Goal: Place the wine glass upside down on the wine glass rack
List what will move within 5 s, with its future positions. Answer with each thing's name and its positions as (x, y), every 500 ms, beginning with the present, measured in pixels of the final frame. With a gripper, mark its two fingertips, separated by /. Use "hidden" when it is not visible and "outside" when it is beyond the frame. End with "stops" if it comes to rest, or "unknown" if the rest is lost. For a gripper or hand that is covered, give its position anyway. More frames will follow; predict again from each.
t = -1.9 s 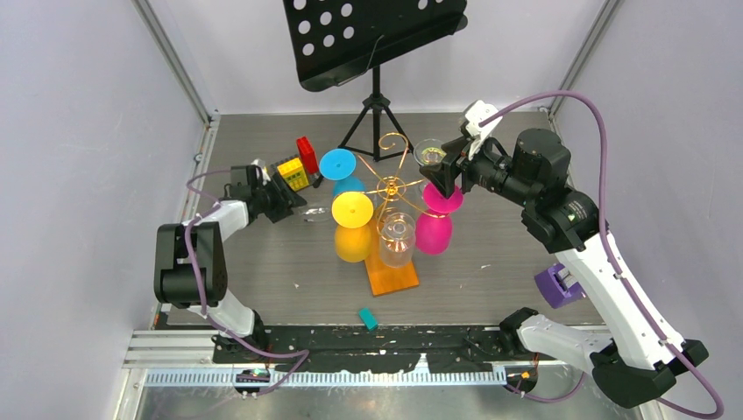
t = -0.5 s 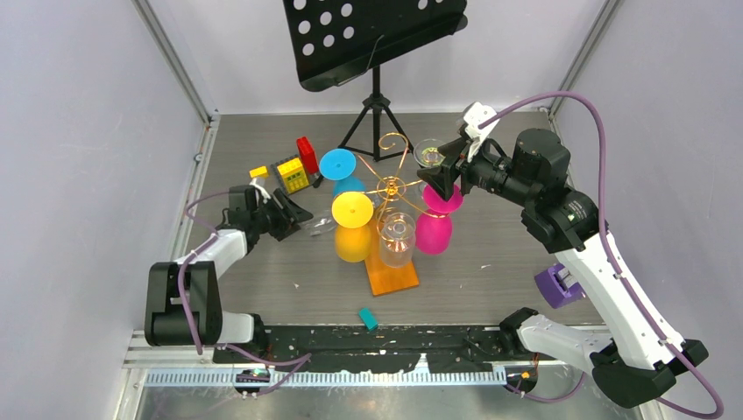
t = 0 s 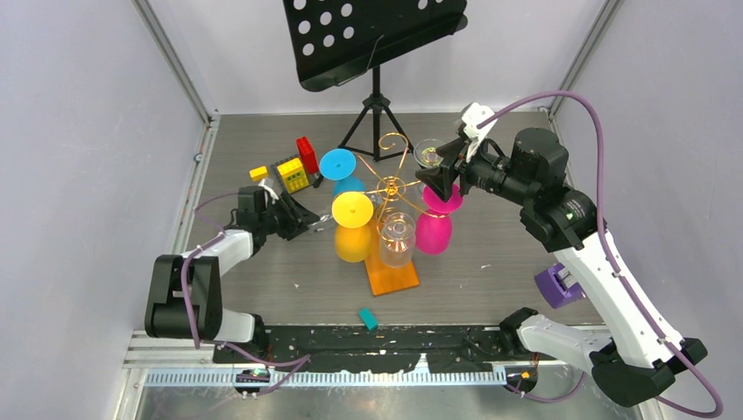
clear wine glass: (316, 223) (318, 222) (319, 218) (321, 219) (323, 220) (326, 220) (328, 218) (329, 214) (326, 201) (312, 209) (298, 213)
robot's left gripper: (309, 226)/(317, 217) (313, 221)/(316, 219) (312, 208)/(312, 208) (309, 218)/(315, 210) (315, 217)/(321, 209) (322, 215)/(327, 207) (329, 213)/(331, 209) (331, 205)/(332, 203) (316, 191)/(316, 191) (303, 200)/(304, 200) (292, 208)/(292, 208)
robot's right gripper: (417, 173)/(435, 150) (417, 174)/(434, 151) (415, 176)/(432, 153) (414, 177)/(431, 154) (411, 180)/(427, 158) (411, 181)/(427, 159) (411, 181)/(427, 159) (411, 181)/(427, 159) (413, 178)/(430, 155) (417, 173)/(435, 150) (424, 158)/(447, 138)

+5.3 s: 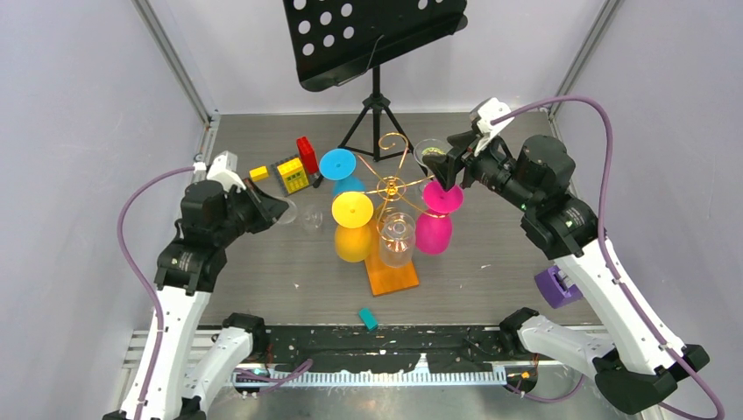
clear wine glass: (293, 213) (282, 226) (283, 239) stops
robot's left gripper: (285, 203)/(286, 203) (279, 208)/(280, 208) (282, 223)/(283, 222) (287, 226)/(288, 225) (283, 225)/(293, 223) (281, 216)/(293, 215) (268, 191)/(280, 190) (306, 160)/(317, 165) (373, 156)/(383, 162) (371, 165)/(379, 170) (364, 172)/(371, 176)
robot's right gripper: (424, 157)/(447, 138) (421, 155)/(444, 136) (420, 162)/(441, 142) (421, 161)/(443, 141) (425, 159)/(449, 139) (426, 158)/(449, 138) (426, 141)/(450, 123) (425, 146)/(447, 129) (447, 150)/(472, 135) (431, 136)/(451, 123) (402, 134)/(412, 125)

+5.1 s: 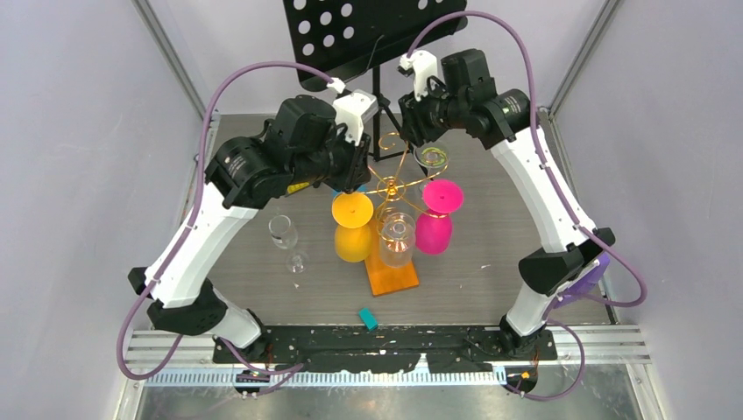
yellow plastic goblet: (353, 227) (353, 227) (354, 227) (354, 226) (351, 228) (339, 233) (336, 228) (339, 221) (340, 215) (344, 200) (350, 178)
pink plastic goblet: (438, 217) (438, 217) (439, 217) (440, 217) (439, 217) (439, 217) (441, 219) (443, 223) (445, 230) (437, 236) (415, 240)
blue plastic goblet: (344, 179) (344, 179) (344, 179) (344, 179) hidden hidden hidden (368, 181) (373, 179) (379, 172) (387, 162)
wide clear goblet: (396, 239) (396, 239) (397, 238) (398, 238) (397, 238) (396, 238) (396, 238) (396, 238) (395, 238) (385, 235) (362, 224)
clear champagne flute: (426, 173) (426, 173) (428, 174) (428, 174) (427, 174) (428, 176) (432, 178) (438, 183) (445, 191) (450, 199) (448, 207)
robot's left gripper: (364, 172)/(371, 176) (366, 171)/(373, 175) (375, 174)/(383, 178) (390, 187)/(395, 191) (383, 195)/(388, 198) (377, 199)/(380, 202) (378, 196)/(382, 199) (379, 192)/(384, 195) (384, 191)/(388, 194) (385, 191)/(389, 193) (371, 178)/(375, 180)
robot's right gripper: (401, 136)/(412, 127) (399, 142)/(407, 134) (397, 140)/(400, 137) (399, 138)/(401, 136) (398, 138)/(400, 136) (399, 138)/(401, 136) (406, 138)/(408, 136) (417, 139)/(419, 137) (429, 143)/(431, 141) (440, 149)/(443, 147) (448, 158)/(451, 156)

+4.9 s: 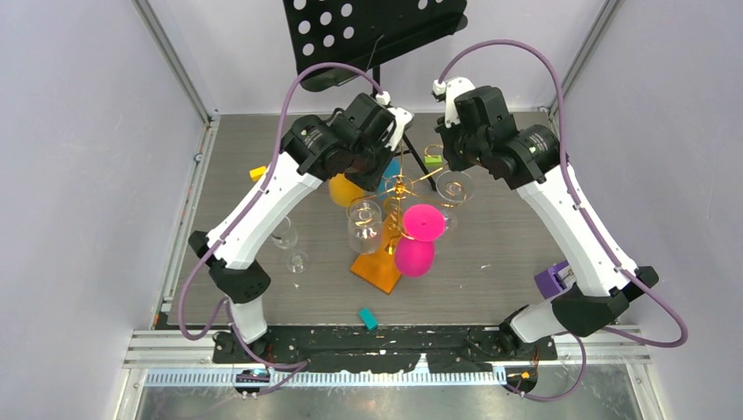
yellow plastic goblet: (349, 179) (352, 175) (355, 173) (358, 172) (360, 171) (360, 170) (360, 169) (360, 169) (362, 168) stops
pink plastic goblet: (418, 240) (406, 240) (394, 240) (386, 240) (383, 239) (383, 238) (383, 237) (383, 237) (380, 237) (374, 235) (363, 234)
blue plastic goblet: (385, 162) (390, 160) (395, 158) (400, 159) (402, 160) (402, 159) (402, 158) (402, 158) (404, 159) (408, 160) (413, 163)
wide clear goblet: (365, 226) (356, 219) (348, 212) (342, 207) (341, 205) (341, 204) (341, 203) (341, 203) (340, 200) (337, 195) (331, 191)
clear champagne flute: (449, 204) (444, 212) (436, 218) (431, 224) (430, 226) (430, 225) (430, 224) (430, 224) (429, 227) (424, 227) (414, 235)
robot's left gripper: (373, 180)/(378, 183) (368, 174)/(373, 177) (363, 169)/(368, 171) (364, 165)/(369, 168) (364, 163)/(369, 166) (364, 163)/(369, 166) (364, 163)/(368, 166) (364, 163)/(368, 165) (365, 161)/(370, 164) (370, 158)/(374, 161) (371, 157)/(375, 160)
robot's right gripper: (447, 155)/(450, 154) (448, 159)/(451, 158) (447, 165)/(450, 164) (448, 170)/(452, 169) (442, 175)/(455, 171) (439, 176)/(455, 171) (444, 169)/(459, 163) (446, 168)/(458, 163) (443, 174)/(453, 170) (443, 178)/(454, 174) (441, 188)/(451, 184)

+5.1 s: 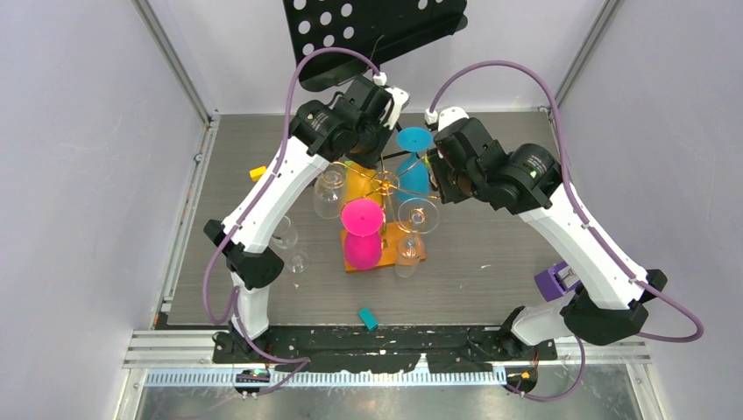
robot's left gripper: (371, 157)/(375, 160) (371, 159)/(375, 161) (365, 155)/(370, 157) (363, 154)/(368, 157) (362, 148)/(367, 151) (277, 165)/(305, 168) (257, 213)/(285, 209) (258, 226)/(276, 223) (264, 227)/(274, 225) (269, 225)/(270, 225) (264, 221)/(266, 221)
robot's right gripper: (440, 189)/(451, 184) (440, 186)/(458, 179) (439, 182)/(457, 175) (438, 177)/(456, 171) (442, 167)/(461, 161) (450, 157)/(469, 152) stops

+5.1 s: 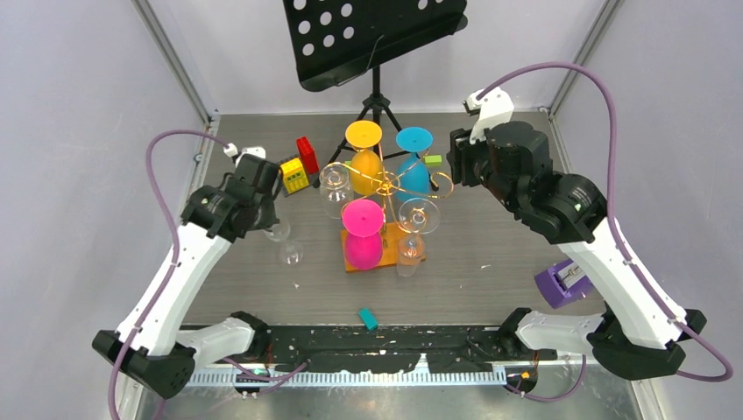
clear wine glass: (281, 237) (251, 203) (240, 177) (255, 158) (277, 148) (283, 144) (301, 160) (334, 219) (367, 279) (380, 293) (385, 296)
robot's left gripper: (262, 218)/(264, 217) (222, 197)/(223, 197) (180, 183)/(182, 183) (211, 150)/(212, 150) (227, 141)/(228, 141) (228, 138)/(229, 138) (214, 140)/(231, 142) (234, 142)/(257, 160) (339, 178)/(349, 212) (353, 188)/(358, 219) (376, 203)/(377, 216)
robot's right gripper: (449, 155)/(467, 149) (442, 142)/(461, 136) (389, 135)/(406, 125) (342, 131)/(356, 125) (334, 131)/(347, 127) (333, 133)/(334, 133) (378, 119)/(379, 119) (401, 140)/(402, 138) (389, 195)/(388, 192) (390, 209)/(389, 206) (387, 210)/(386, 207)

